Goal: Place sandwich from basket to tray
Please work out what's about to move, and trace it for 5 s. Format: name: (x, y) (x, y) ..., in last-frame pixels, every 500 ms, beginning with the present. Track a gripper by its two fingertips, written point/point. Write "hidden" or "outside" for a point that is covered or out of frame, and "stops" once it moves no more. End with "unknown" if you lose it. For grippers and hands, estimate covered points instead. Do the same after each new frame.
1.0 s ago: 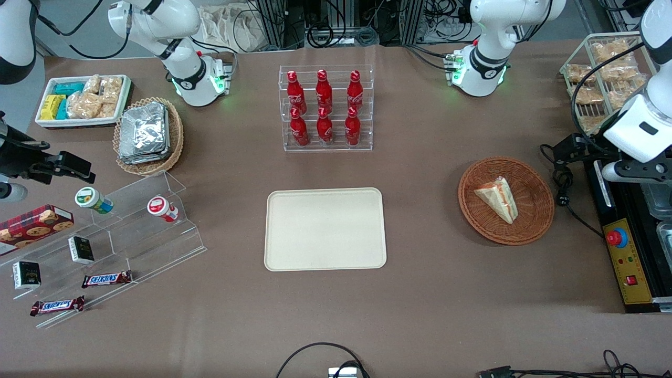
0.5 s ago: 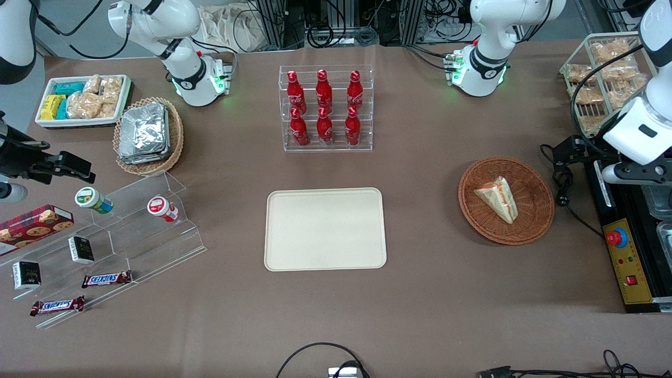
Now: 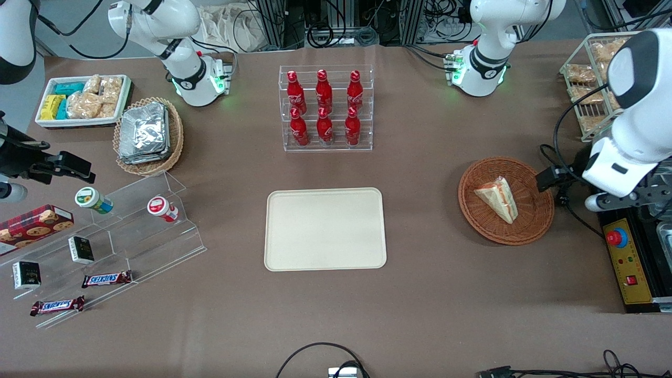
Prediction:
triangular sandwich: (499, 200) (499, 200) (499, 200) (499, 200) (499, 200) (499, 200) (498, 203) (488, 201) (472, 197) (437, 192) (398, 194)
gripper: (541, 188)/(580, 182) (517, 196)/(548, 184) (503, 194)/(529, 180) (495, 195)/(518, 181) (485, 199)/(506, 185) (486, 198)/(501, 188) (489, 196)/(497, 192) (498, 190)/(503, 188) (479, 184)/(485, 183) (434, 174)/(440, 174) (396, 178)/(402, 178)

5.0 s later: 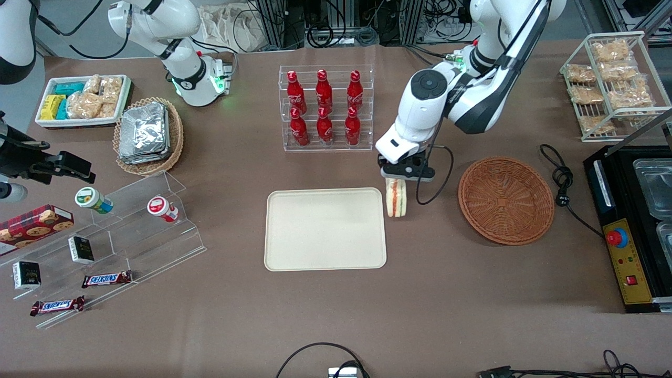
triangular sandwich: (396, 195) (374, 208) (361, 220) (359, 224) (363, 224) (368, 222) stops
gripper: (393, 179)/(399, 179) (372, 188)/(379, 189) (360, 200)/(367, 201) (356, 206)/(363, 207) (353, 208)/(365, 208) (350, 213)/(379, 212) (352, 222)/(382, 219) (369, 230)/(402, 223) (415, 240)/(449, 225) (448, 239)/(482, 222) (473, 235)/(509, 220)

